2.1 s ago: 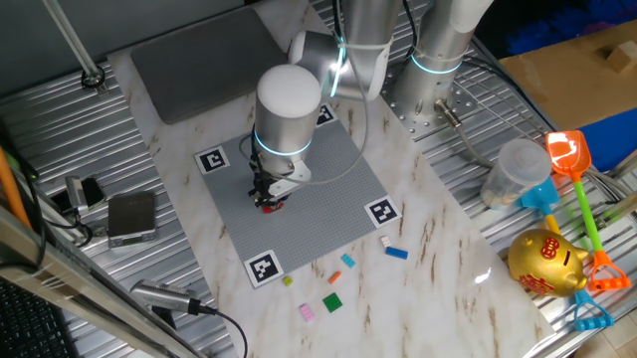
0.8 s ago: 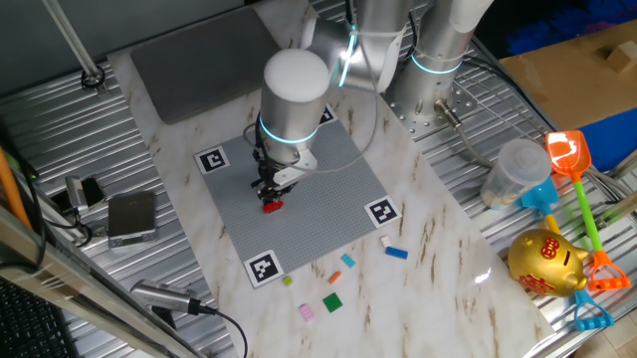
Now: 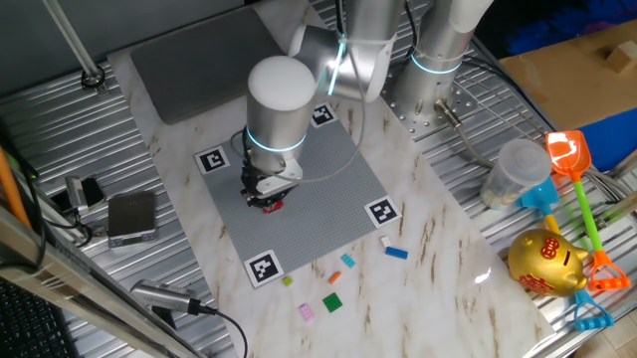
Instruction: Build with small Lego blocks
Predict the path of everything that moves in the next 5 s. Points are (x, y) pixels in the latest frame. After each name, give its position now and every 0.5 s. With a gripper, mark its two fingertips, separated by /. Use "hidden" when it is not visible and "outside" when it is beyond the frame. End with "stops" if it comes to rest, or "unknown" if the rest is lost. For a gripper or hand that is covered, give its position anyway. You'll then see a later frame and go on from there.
gripper: (268, 207)/(268, 207) (270, 206)/(270, 206) (269, 208)/(269, 208) (269, 206)/(269, 206) (269, 206)/(269, 206) (269, 207)/(269, 207) (269, 206)/(269, 206) (269, 206)/(269, 206) (269, 206)/(269, 206) (269, 213)/(269, 213) (275, 251)/(275, 251)

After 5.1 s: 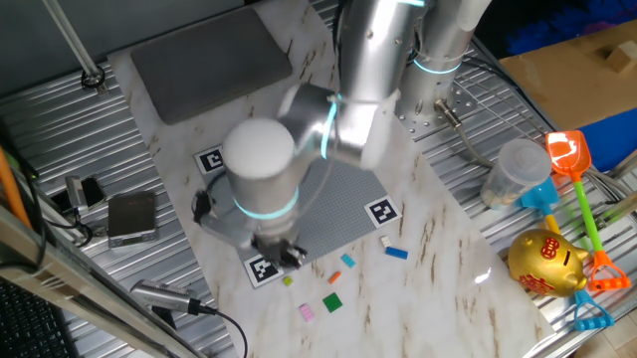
gripper: (280, 264)/(280, 264) (290, 283)/(290, 283) (291, 283)/(291, 283) (291, 283)/(291, 283) (296, 289)/(293, 288) (310, 302)/(302, 299) (319, 291)/(319, 291) (329, 280)/(329, 280) (333, 277)/(329, 276) (339, 276)/(331, 272) (340, 276)/(332, 272)

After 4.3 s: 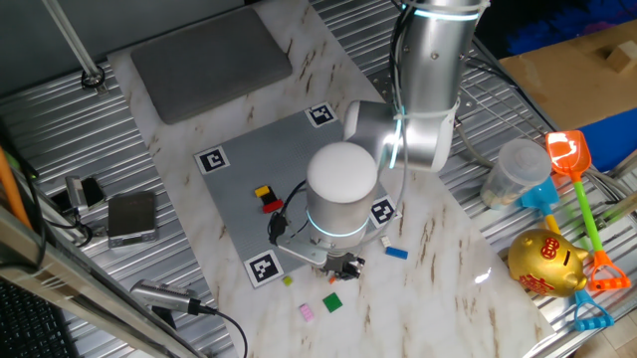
orange Lego brick: (334, 277) (334, 277) (334, 277) (334, 277) (334, 277) (334, 277) (335, 278) (325, 276) (303, 271) (289, 268) (288, 267)
gripper: (337, 276)/(329, 273) (340, 276)/(332, 272) (340, 277)/(332, 273) (340, 277)/(332, 273) (340, 281)/(332, 277) (340, 280)/(333, 276) (339, 281)/(332, 277) (333, 279)/(330, 278) (306, 272)/(303, 271) (289, 268)/(286, 267) (289, 268)/(287, 267)

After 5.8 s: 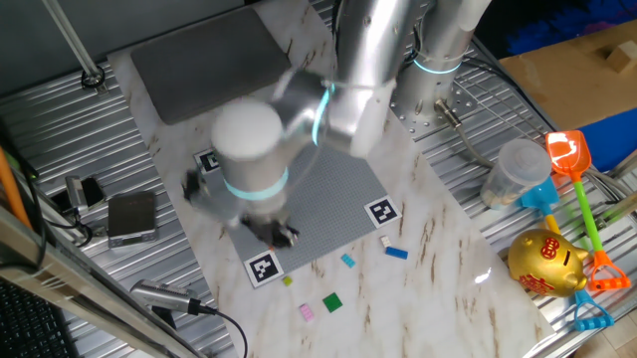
orange Lego brick: (273, 244) (266, 216) (268, 215) (266, 213) (263, 207) (263, 199) stops
gripper: (275, 243)/(272, 242) (268, 218)/(266, 217) (269, 216)/(267, 215) (268, 217)/(266, 216) (258, 198)/(256, 197) (260, 196)/(258, 195) (262, 196)/(261, 194) (261, 198)/(260, 197) (261, 199)/(260, 197) (264, 198)/(263, 197) (267, 199)/(266, 197)

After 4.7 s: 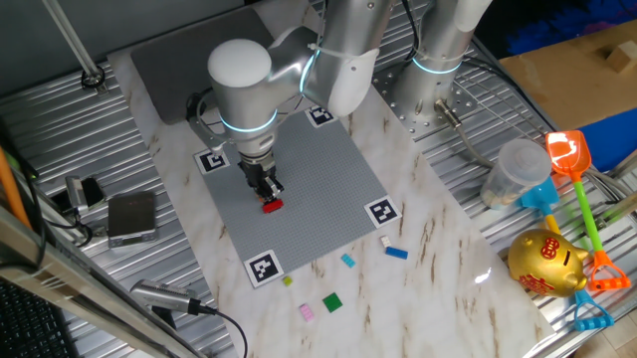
gripper: (265, 198)/(264, 197) (267, 198)/(266, 197) (266, 199)/(265, 198) (267, 199)/(265, 197) (268, 201)/(263, 196) (267, 197)/(261, 192) (264, 195)/(258, 190) (263, 193)/(260, 191) (264, 203)/(264, 203) (266, 212)/(266, 212) (267, 215)/(267, 215)

